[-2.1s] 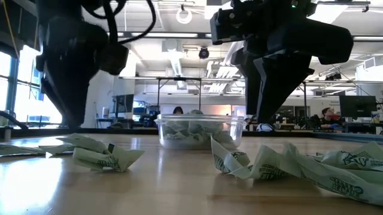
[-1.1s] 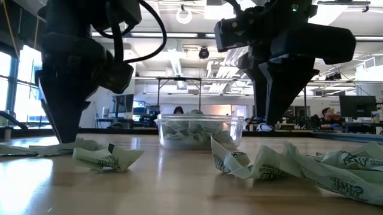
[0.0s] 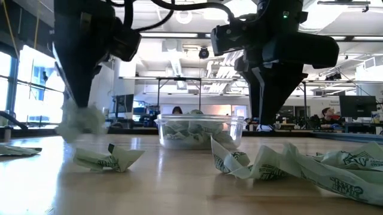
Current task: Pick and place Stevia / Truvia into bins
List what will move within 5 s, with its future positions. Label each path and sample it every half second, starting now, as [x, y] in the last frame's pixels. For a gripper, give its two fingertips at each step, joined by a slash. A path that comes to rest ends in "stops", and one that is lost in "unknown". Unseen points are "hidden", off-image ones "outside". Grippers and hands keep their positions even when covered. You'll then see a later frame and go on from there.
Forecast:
green stevia packet: [86, 119] [79, 143] [82, 143] [86, 143] [120, 72] [112, 135] [109, 139] [109, 139] [108, 139] [121, 129] [181, 116]
green stevia packet: [71, 128] [83, 145] [83, 145] [84, 146] [127, 76] [109, 145] [115, 145] stops
robot's left gripper: [82, 110]/[84, 106] [104, 109]/[108, 94] [91, 142]/[87, 139] [100, 151]/[97, 152] [133, 82]/[133, 81] [116, 98]/[115, 91] [111, 115]/[121, 113] [101, 137]/[114, 138] [111, 146]/[114, 146] [132, 113]/[133, 113] [195, 87]/[197, 84]
robot's right gripper: [264, 122]/[256, 117] [274, 131]/[265, 125] [286, 142]/[274, 135] [289, 142]/[277, 135] [285, 126]/[276, 120] [274, 74]/[270, 73] [281, 54]/[277, 54] [281, 55]/[277, 55] [276, 56]/[274, 56] [275, 56]/[274, 56] [284, 58]/[284, 57]

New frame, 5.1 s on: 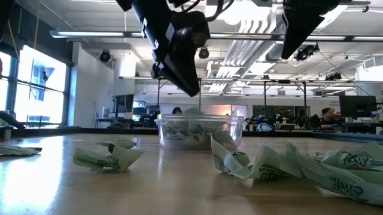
green stevia packet: [193, 113] [191, 116] [191, 116] [191, 116] [191, 116] [191, 116] [188, 116] [183, 116] [178, 116] stops
green stevia packet: [116, 145] [116, 145] [116, 145] [116, 145] [112, 138] [184, 107] [199, 104] [195, 109] [191, 114] stops
flat green stevia packet: [16, 150] [16, 150] [16, 150] [16, 150] [16, 150] [16, 150] [16, 150] [16, 150] [16, 150] [22, 150] [88, 105]
clear plastic container: [200, 131] [200, 131] [200, 131] [200, 131] [200, 131] [200, 131] [197, 132] [193, 132] [188, 132] stops
robot's left gripper: [193, 95]/[198, 91] [122, 83]/[125, 76] [102, 121]/[110, 120] [113, 135]/[123, 137] [110, 147]/[110, 149] [195, 89]/[195, 88] [183, 129]/[185, 128] [177, 88]/[183, 81] [31, 91]/outside [4, 154]/outside [84, 138]/[83, 138]
robot's right gripper: [285, 58]/[284, 57] [285, 58]/[284, 57] [283, 58]/[282, 57] [285, 58]/[283, 57] [287, 59]/[286, 58] [305, 58]/[304, 56] [314, 56]/[313, 54] [310, 55]/[308, 53] [307, 55]/[304, 52] stops

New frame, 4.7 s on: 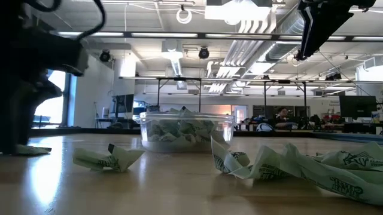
flat green stevia packet: [25, 150] [130, 75] [200, 116] [208, 116] stops
crumpled green stevia packet: [108, 159] [108, 159] [109, 158] [109, 158] [125, 148] [153, 130] [181, 113] [187, 109] stops
robot's left gripper: [28, 154]/[14, 157] [129, 83]/[128, 81] [187, 94]/[192, 86] [93, 87]/[57, 53] [124, 162]/[120, 162] [111, 148]/[110, 148] [184, 100]/[186, 98] [159, 87]/[165, 72] [139, 53]/[145, 35] [117, 55]/[120, 40] [118, 56]/[120, 43]
robot's right gripper: [307, 55]/[304, 52] [315, 50]/[311, 47] [321, 49]/[318, 47] [344, 73]/[337, 68] [358, 76]/[347, 71] [351, 74]/[342, 69] [337, 73]/[331, 68] [325, 70]/[313, 69] [332, 84]/[312, 87] [376, 134]/[339, 135] [375, 138]/[345, 140]

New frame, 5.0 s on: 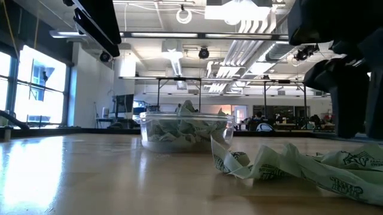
green stevia packet: [177, 116] [177, 116] [177, 116] hidden hidden hidden hidden hidden [184, 121] hidden hidden
green stevia packet: [189, 114] [189, 114] [189, 114] hidden hidden hidden hidden hidden [199, 118] stops
flat green stevia packet: [211, 116] [211, 116] [211, 117] [215, 117] [219, 118] [223, 119] hidden hidden [223, 119] stops
crumpled green stevia packet: [187, 109] [187, 109] [187, 109] hidden hidden hidden hidden hidden [196, 113] stops
crumpled green stevia packet: [230, 159] [230, 159] [230, 159] [230, 159] [230, 159] [231, 159] [234, 159] [225, 158] [208, 157] [200, 156] [197, 155]
green stevia packet: [364, 155] [329, 149] [300, 143] hidden hidden hidden hidden hidden [211, 118] stops
clear plastic container: [187, 132] [187, 132] [188, 132] [190, 132] [193, 132] stops
robot's left gripper: [118, 56]/[120, 43] [117, 57]/[119, 44] [105, 64]/[106, 53] [109, 88]/[113, 64] [138, 84]/[131, 44] [204, 135]/[226, 122] [214, 157]/[253, 148] [176, 178]/[189, 185] [170, 151]/[167, 155] [180, 138]/[164, 147] [213, 149]/[173, 167]
robot's right gripper: [375, 138]/[345, 140] [367, 169]/[345, 164] [281, 125]/[281, 125] [196, 92]/[197, 94] [255, 71]/[250, 76] [323, 53]/[315, 57] [334, 72]/[325, 72] [332, 74]/[324, 72] [336, 78]/[327, 72] [345, 77]/[334, 71] [345, 77]/[334, 71]

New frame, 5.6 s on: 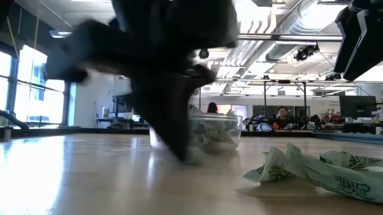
green stevia packet: hidden [182, 121] [173, 122] [169, 122] stops
green stevia packet: [199, 118] [197, 119] [187, 121] [183, 121] stops
flat green stevia packet: [223, 119] [220, 118] [210, 117] [206, 117] stops
crumpled green stevia packet: [196, 113] [193, 114] [180, 116] [177, 116] stops
crumpled green stevia packet: [194, 154] [196, 79] [175, 113] [171, 111] stops
crumpled green stevia packet: [271, 168] [271, 168] [271, 168] [271, 168] [271, 167] [270, 167] [270, 167] [270, 167] [270, 167] [266, 166] [260, 166]
green stevia packet: [348, 160] [348, 160] [348, 160] [348, 160] [346, 159] [314, 140] [205, 82] [200, 109] stops
green stevia packet: [211, 118] [208, 118] [198, 119] [194, 119] stops
green stevia packet: [302, 162] [302, 162] [302, 162] [302, 162] [302, 162] [302, 162] [302, 162] [302, 162] [302, 162] [293, 159] [242, 124]
clear plastic container: [195, 133] [193, 132] [183, 132] [179, 132] stops
robot's left gripper: [184, 162]/[182, 163] [207, 76]/[208, 74] [174, 123]/[175, 122] [187, 62]/[196, 42] [145, 57]/[145, 50] [77, 83]/[79, 77] [77, 84]/[73, 62] [131, 78]/[124, 52] [134, 49]/[133, 23] [72, 50]/[71, 29] [59, 56]/[60, 48]
robot's right gripper: [346, 77]/[336, 72] [358, 103]/[346, 94] [357, 100]/[332, 100] outside/[343, 115] outside/[334, 180] [324, 145]/[323, 145] [193, 79]/[194, 83] [270, 74]/[258, 80] [328, 130]/[276, 123] [320, 178]/[275, 168] [262, 119]/[259, 119]

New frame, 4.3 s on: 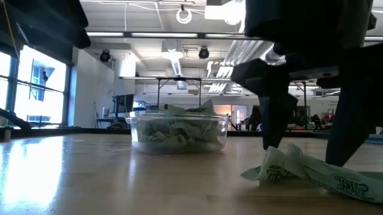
crumpled green stevia packet: [270, 167] [261, 165] [260, 167] [260, 167] [260, 167] [260, 167] [260, 167] [261, 169] [255, 172] [204, 168] [135, 159]
long green stevia packet: [337, 177] [337, 177] [337, 177] [337, 177] [337, 177] [337, 177] [337, 177] [337, 177] [332, 176] [287, 170] [225, 164]
green stevia packet: [302, 162] [280, 154] [184, 80] [178, 97] [174, 110] [174, 110] hidden hidden hidden [174, 110] [174, 110]
robot's left gripper: [89, 49]/[86, 26] [64, 50]/[65, 37] [65, 52]/[65, 48] [78, 73]/[83, 63] [147, 96]/[146, 68] [209, 116]/[237, 96] [224, 155]/[259, 146] [209, 190]/[239, 196] [254, 122]/[273, 116] [220, 183]/[242, 192] [164, 97]/[174, 93]
robot's right gripper: [324, 165]/[268, 150] [283, 160]/[279, 159] [196, 87]/[196, 87] [191, 90]/[189, 94] [288, 76]/[274, 80] [363, 93]/[338, 96] [349, 88]/[332, 93] [338, 93]/[325, 94] stops

